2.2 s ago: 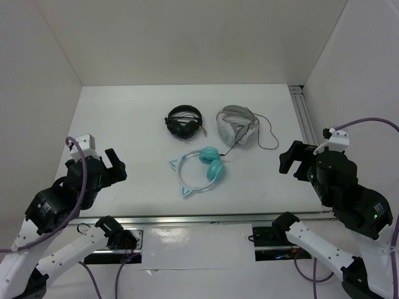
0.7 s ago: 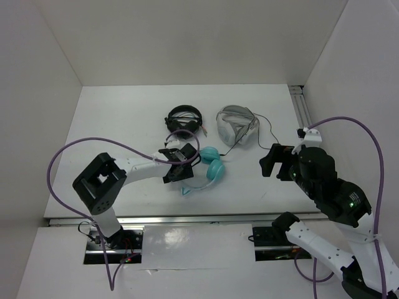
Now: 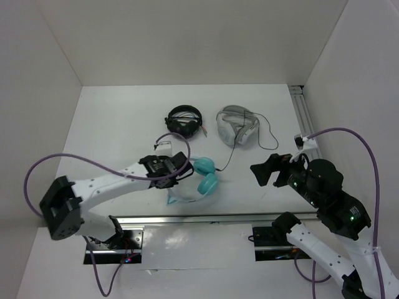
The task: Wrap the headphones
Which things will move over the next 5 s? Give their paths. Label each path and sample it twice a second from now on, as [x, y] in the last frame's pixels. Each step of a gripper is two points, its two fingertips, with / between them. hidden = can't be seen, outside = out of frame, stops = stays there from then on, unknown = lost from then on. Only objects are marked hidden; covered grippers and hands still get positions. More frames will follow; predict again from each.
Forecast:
teal cat-ear headphones: [189, 180] [157, 143] [139, 133] [139, 135] [141, 137] [142, 136] [143, 120] [148, 105] [145, 103] [141, 105] [150, 108]
robot's left gripper: [166, 180]/[166, 180] [116, 136]/[116, 136] [108, 132]/[108, 132] [108, 134]/[108, 134] [111, 135]/[111, 135] [114, 135]/[114, 135] [112, 124]/[112, 124] [130, 112]/[130, 112] [117, 114]/[117, 114] [116, 115]/[116, 115] [128, 119]/[128, 119]
robot's right gripper: [251, 165]/[271, 161] [219, 159]/[235, 147] [203, 148]/[217, 134] [203, 138]/[218, 124] [204, 129]/[218, 116] [219, 111]/[221, 110] [205, 126]/[205, 126] [199, 150]/[199, 150] [188, 147]/[189, 146] [192, 145]/[192, 145] [224, 130]/[224, 130]

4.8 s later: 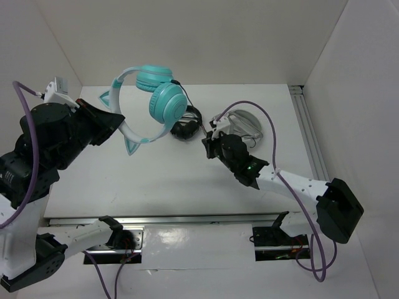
teal cat-ear headphones: [145, 107] [155, 111] [158, 117] [162, 121] [166, 125] [170, 129] [173, 134] [155, 131] [140, 124] [133, 119] [128, 111]
robot's left gripper: [122, 116]/[122, 116] [131, 119]/[131, 119] [134, 126]/[134, 126] [134, 128]/[134, 128] [137, 130]/[137, 130] [140, 133]/[140, 133] [144, 137]/[144, 137] [123, 131]/[123, 131] [118, 130]/[118, 130] [106, 133]/[106, 133] [107, 130]/[107, 130]
robot's right gripper: [203, 139]/[203, 139] [246, 95]/[246, 95] [265, 76]/[265, 76] [279, 89]/[279, 89] [286, 100]/[286, 100] [286, 106]/[286, 106] [290, 125]/[290, 125] [278, 112]/[278, 112] [195, 137]/[195, 137] [175, 147]/[175, 147] [169, 164]/[169, 164]

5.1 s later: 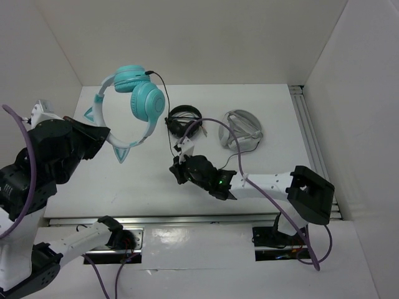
teal cat-ear headphones: [127, 110] [130, 117] [146, 135] [160, 156] [164, 169] [172, 191] [170, 201] [166, 189] [154, 160] [144, 142] [149, 142]
robot's left gripper: [107, 129]/[107, 129] [97, 132]/[97, 132] [117, 149]/[117, 149] [136, 156]/[136, 156] [141, 160]/[141, 160] [153, 176]/[153, 176] [154, 179]/[154, 179] [151, 171]/[151, 171] [128, 149]/[128, 149] [113, 142]/[113, 142] [118, 146]/[118, 146]
robot's right gripper: [170, 168]/[170, 168] [160, 188]/[160, 188] [160, 184]/[160, 184] [166, 164]/[166, 164] [178, 147]/[178, 147] [188, 136]/[188, 136] [190, 145]/[191, 145] [177, 168]/[182, 160] [173, 186]/[175, 183] [168, 210]/[168, 210] [158, 215]/[158, 215]

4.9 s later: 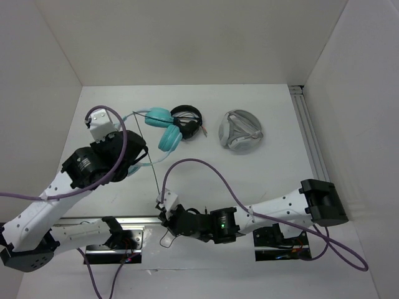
teal cat-ear headphones: [147, 138] [157, 155] [171, 156] [174, 158] [168, 179] [170, 177] [162, 164] stops
robot's left gripper: [118, 145]/[118, 145] [129, 154]/[129, 154] [149, 156]/[149, 156] [151, 157]/[151, 157] [144, 170]/[144, 170] [146, 168]/[146, 168] [134, 159]/[134, 159] stops
robot's right gripper: [159, 217]/[159, 217] [173, 184]/[173, 184] [204, 139]/[206, 138] [196, 136]/[202, 131] [206, 116]/[206, 116] [205, 136]/[216, 127] [208, 163]/[224, 148] [199, 177]/[212, 163] [197, 170]/[203, 163] [203, 155]/[203, 155] [210, 130]/[210, 130]

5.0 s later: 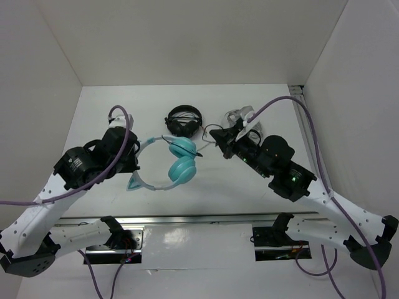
teal cat-ear headphones: [163, 163] [157, 129] [158, 126] [165, 133] [181, 161] [180, 185] [176, 174] [172, 150] [168, 139] [164, 137] [164, 148]
robot's left gripper: [136, 160]/[136, 160] [128, 132]/[128, 132] [129, 131]/[129, 131] [138, 137]/[138, 137] [161, 153]/[161, 153] [161, 171]/[161, 171] [153, 153]/[153, 153] [135, 131]/[135, 131] [138, 141]/[138, 141] [136, 136]/[136, 136] [139, 141]/[139, 141]
robot's right gripper: [210, 130]/[210, 130] [202, 154]/[202, 154] [190, 136]/[190, 136] [189, 111]/[189, 111] [214, 92]/[214, 92] [217, 95]/[217, 95] [196, 137]/[196, 137] [178, 173]/[178, 173] [174, 182]/[174, 182] [183, 178]/[183, 178] [214, 154]/[214, 154]

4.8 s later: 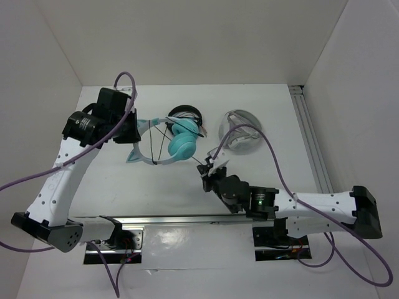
teal cat-ear headphones: [164, 140] [163, 160] [163, 167] [168, 170] [171, 173] [171, 176] [161, 147] [157, 141] [160, 153] [162, 158] [166, 163]
robot's left gripper: [138, 138]/[138, 138] [138, 150]/[138, 150] [141, 164]/[141, 164] [148, 167]/[148, 167] [151, 166]/[151, 166] [153, 170]/[153, 170] [134, 145]/[134, 145] [124, 134]/[124, 134] [132, 154]/[132, 154] [136, 155]/[136, 155] [140, 160]/[140, 160]
robot's right gripper: [198, 165]/[198, 165] [227, 138]/[227, 138] [225, 100]/[225, 100] [221, 105]/[221, 105] [212, 111]/[212, 111] [201, 113]/[201, 113] [191, 138]/[191, 138] [161, 175]/[161, 175] [168, 176]/[168, 176] [171, 174]/[172, 173] [177, 164]/[178, 162]

